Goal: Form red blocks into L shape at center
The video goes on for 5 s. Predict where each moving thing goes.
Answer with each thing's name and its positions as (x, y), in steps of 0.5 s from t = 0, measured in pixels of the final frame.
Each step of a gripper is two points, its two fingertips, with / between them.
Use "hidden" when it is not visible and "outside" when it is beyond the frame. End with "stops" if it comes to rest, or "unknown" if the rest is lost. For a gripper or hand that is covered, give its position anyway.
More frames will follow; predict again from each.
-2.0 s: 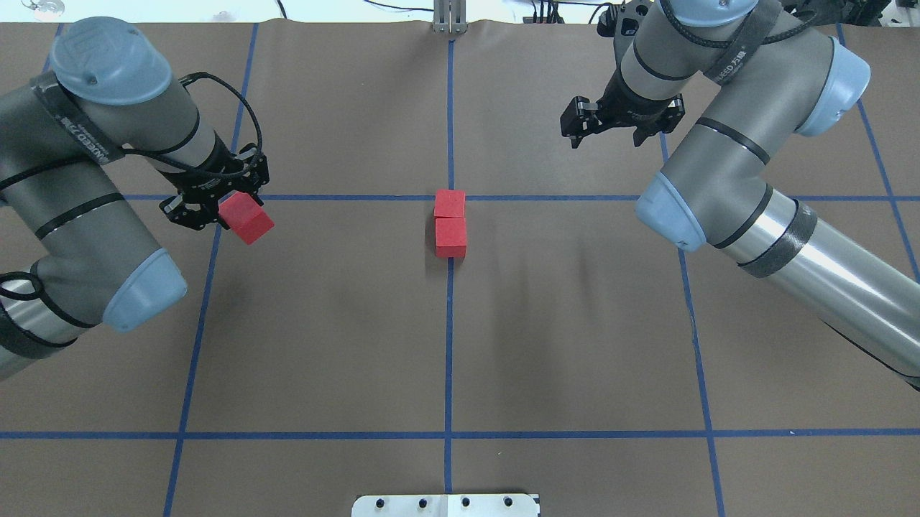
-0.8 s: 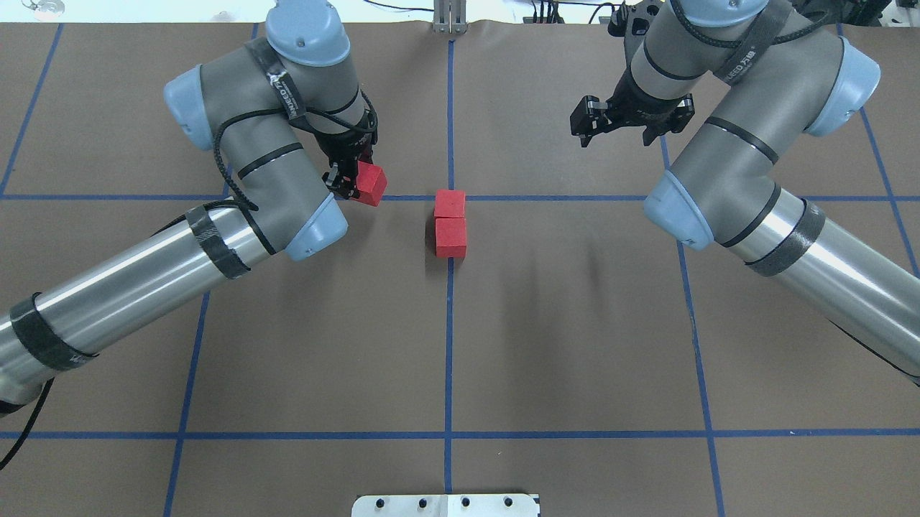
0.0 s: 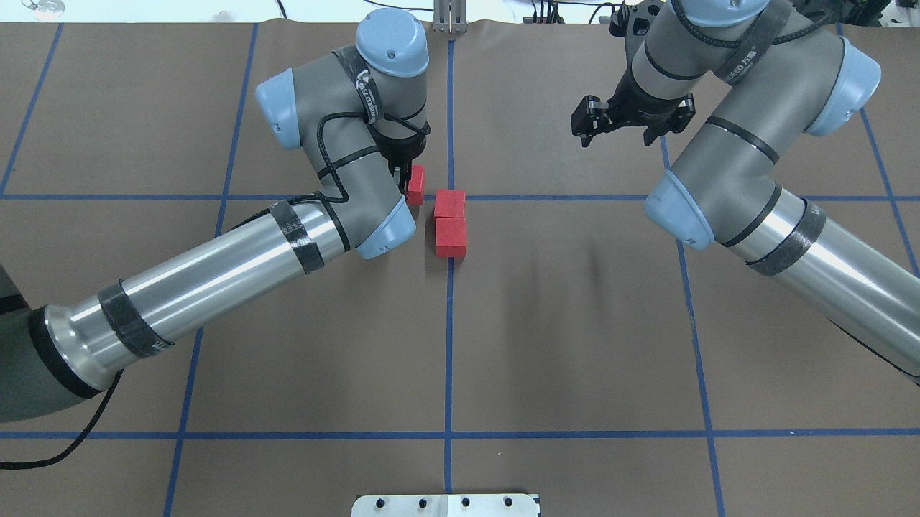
red cube: (408, 184) (413, 197) (417, 208) stops
robot's left gripper: (402, 196)/(406, 171) (409, 216)/(414, 191) (411, 219)/(416, 194) stops

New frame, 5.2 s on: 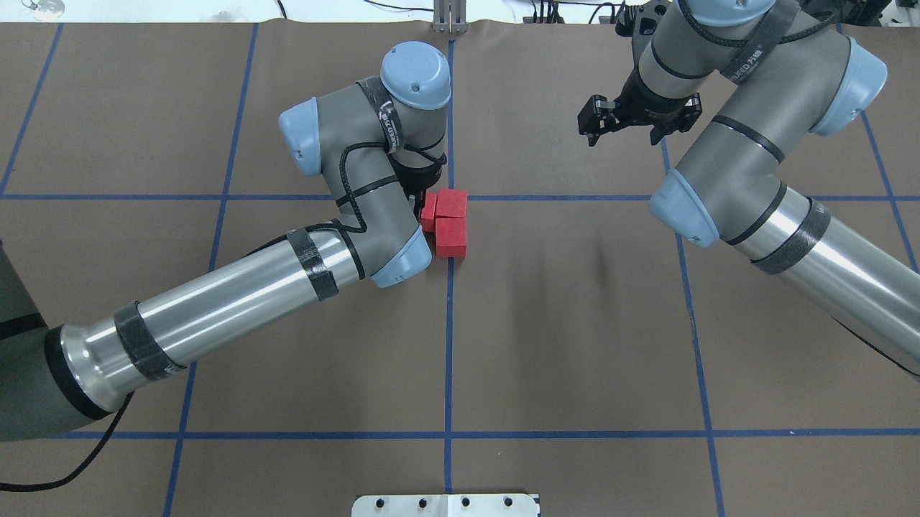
robot's left gripper: (414, 223)/(419, 198) (416, 222)/(421, 197) (416, 222)/(421, 196) (415, 220)/(420, 195) (415, 219)/(419, 194) (416, 219)/(420, 194) (419, 218)/(423, 192) (417, 225)/(424, 181) (416, 223)/(423, 179) (404, 205)/(418, 159) (317, 205)/(357, 162)
robot's right gripper: (592, 141)/(649, 139) (594, 142)/(651, 140) (596, 143)/(652, 141) (596, 143)/(653, 141) (596, 143)/(653, 141) (597, 144)/(653, 141) (598, 144)/(654, 142) (598, 144)/(655, 142) (598, 144)/(655, 141) (601, 137)/(658, 135) (623, 123)/(681, 121)

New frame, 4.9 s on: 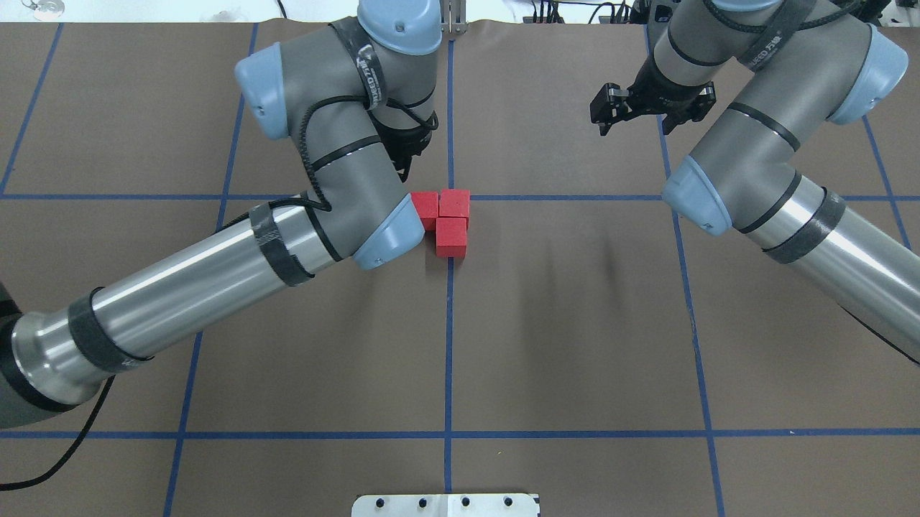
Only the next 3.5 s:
robot's left gripper: (348, 203)/(382, 158) (206, 201)/(263, 170) (49, 178)/(120, 170) outside outside outside outside outside
robot's right gripper: (614, 124)/(672, 122) (641, 131)/(697, 125) (739, 104)/(796, 104) (906, 100)/outside outside outside outside outside

